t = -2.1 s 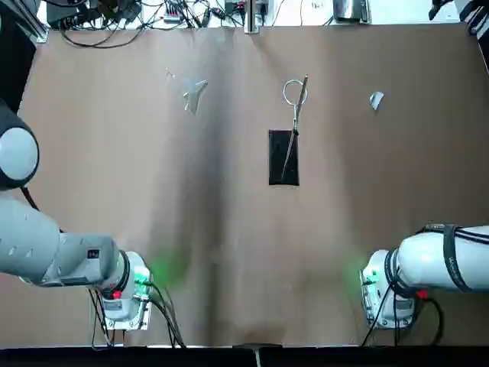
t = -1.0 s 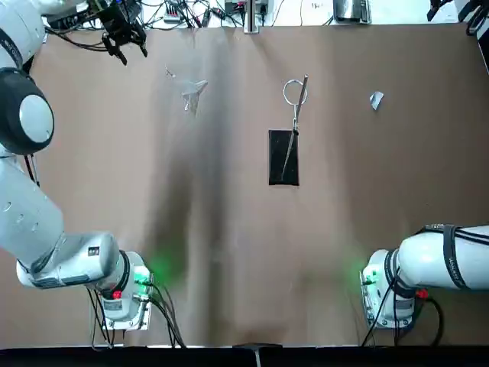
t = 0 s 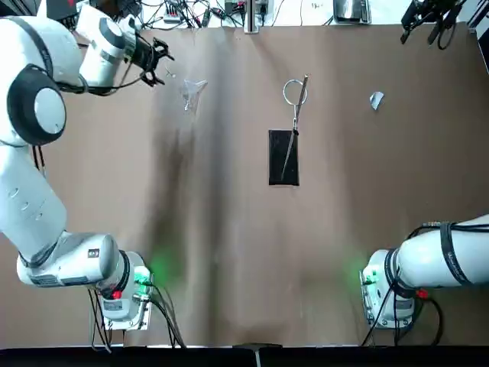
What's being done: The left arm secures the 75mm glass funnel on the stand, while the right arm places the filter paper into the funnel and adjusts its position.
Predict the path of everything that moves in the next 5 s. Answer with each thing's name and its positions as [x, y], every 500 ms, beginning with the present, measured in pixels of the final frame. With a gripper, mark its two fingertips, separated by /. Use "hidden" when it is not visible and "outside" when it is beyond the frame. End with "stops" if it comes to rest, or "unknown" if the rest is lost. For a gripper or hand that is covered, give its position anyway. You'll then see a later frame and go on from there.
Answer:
clear funnel: [193, 93] [193, 93] [193, 93] [193, 93] [193, 93] [193, 84] [197, 65] [210, 45] [222, 41] [224, 45] [225, 49]
left gripper: [164, 84]/[174, 60] [179, 87]/[185, 64] [181, 88]/[186, 69] [184, 85]/[186, 72] [185, 82]/[186, 76] [184, 73]/[186, 69] [187, 56]/[189, 54] [200, 38]/[202, 35] [211, 30]/[214, 27] [213, 32]/[215, 29] [214, 34]/[217, 31]
right gripper: [403, 44]/[429, 44] [398, 62]/[416, 66] [400, 75]/[415, 78] [392, 80]/[404, 83] [382, 79]/[387, 81] [381, 81]/[386, 83] [381, 86]/[388, 88] [379, 91]/[385, 94] [378, 94]/[385, 96] stops

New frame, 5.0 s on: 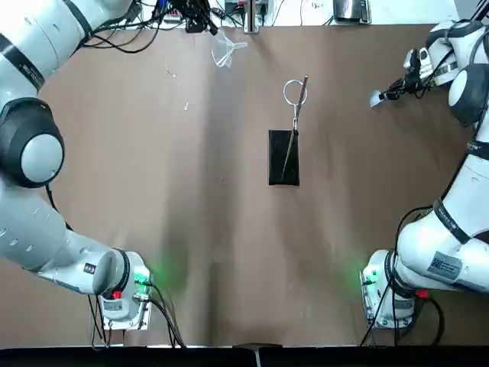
clear funnel: [225, 49] [233, 39] [240, 30] [249, 24] [251, 16] [250, 15] [249, 15] [246, 18] [244, 30] [245, 43] [242, 51]
white folded filter paper: [377, 98] [393, 86] [406, 75] [393, 66] [396, 65] [399, 64] stops
left gripper: [214, 34]/[217, 31] [221, 27]/[224, 23] [229, 20]/[231, 16] [235, 17]/[238, 12] [237, 10]/[239, 6] [236, 9]/[238, 5] [235, 9]/[237, 6] [233, 11]/[236, 7] [231, 19]/[234, 15] [230, 27]/[234, 24] [229, 33]/[232, 30]
right gripper: [380, 96]/[383, 98] [397, 84]/[400, 86] [410, 72]/[413, 75] [399, 62]/[402, 65] [402, 61]/[405, 64] [405, 61]/[408, 64] stops

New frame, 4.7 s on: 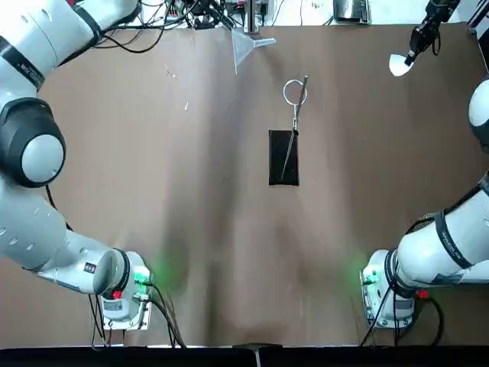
clear funnel: [245, 47] [241, 52] [233, 55] [218, 56] [211, 52] [213, 41] [216, 28] [227, 24] [246, 19] [270, 11] [285, 11]
left gripper: [231, 30]/[234, 27] [229, 34]/[232, 31] [222, 40]/[226, 36] [208, 43]/[211, 40] [202, 38]/[206, 35] [205, 27]/[208, 25] [208, 17]/[212, 14] [218, 15]/[222, 13] [237, 12]/[240, 10] [261, 7]/[264, 3] [276, 10]/[278, 6]

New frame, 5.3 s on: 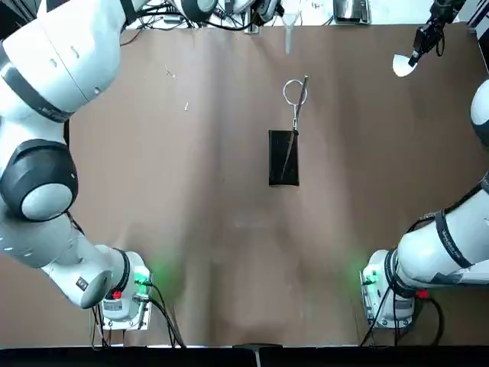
clear funnel: [290, 15] [302, 22] [307, 30] [304, 40] [302, 52] [302, 62] [301, 70] [298, 74] [298, 78] [298, 81] [298, 84]
white folded filter paper: [403, 65] [404, 66] [404, 66] [404, 66] [404, 66] [404, 66] [398, 64] [383, 59] [362, 54] [343, 50] [335, 51]
left gripper: [280, 16]/[283, 11] [291, 25]/[294, 20] [296, 34]/[298, 29] [294, 44]/[296, 39] [291, 56]/[294, 52] [291, 66]/[294, 62] [290, 75]/[293, 71] [288, 80]/[291, 76] [287, 84]/[290, 80] [287, 88]/[290, 84] [287, 92]/[290, 87]
right gripper: [410, 63]/[413, 66] [410, 63]/[413, 66] [410, 63]/[413, 67] [410, 63]/[413, 67] [410, 63]/[413, 67] [410, 63]/[413, 67] [404, 62]/[407, 65] [389, 58]/[393, 61] [368, 53]/[371, 56] [350, 50]/[354, 53] [342, 51]/[346, 54]

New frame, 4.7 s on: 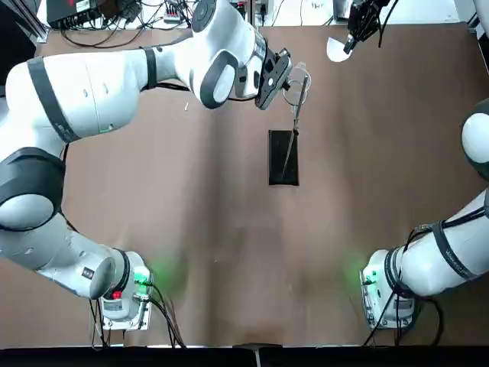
white folded filter paper: [337, 50] [334, 51] [324, 55] [314, 60] [304, 70] [297, 85] [296, 90] stops
left gripper: [287, 90]/[290, 86] [287, 93]/[290, 88] [281, 93]/[289, 78] [274, 93]/[288, 67] [257, 78]/[272, 59] [237, 57]/[249, 52] [230, 45]/[241, 40] [224, 37]/[232, 33] [202, 37]/[213, 36] [170, 39]/[189, 44] [137, 38]/[162, 46]
right gripper: [344, 50]/[348, 54] [341, 51]/[345, 54] [331, 55]/[335, 58] [320, 59]/[324, 62] [310, 68]/[314, 71] [303, 77]/[309, 81] [303, 75]/[313, 80] [331, 64]/[342, 68] [359, 55]/[370, 58] [382, 49]/[395, 50] [398, 43]/[413, 43]

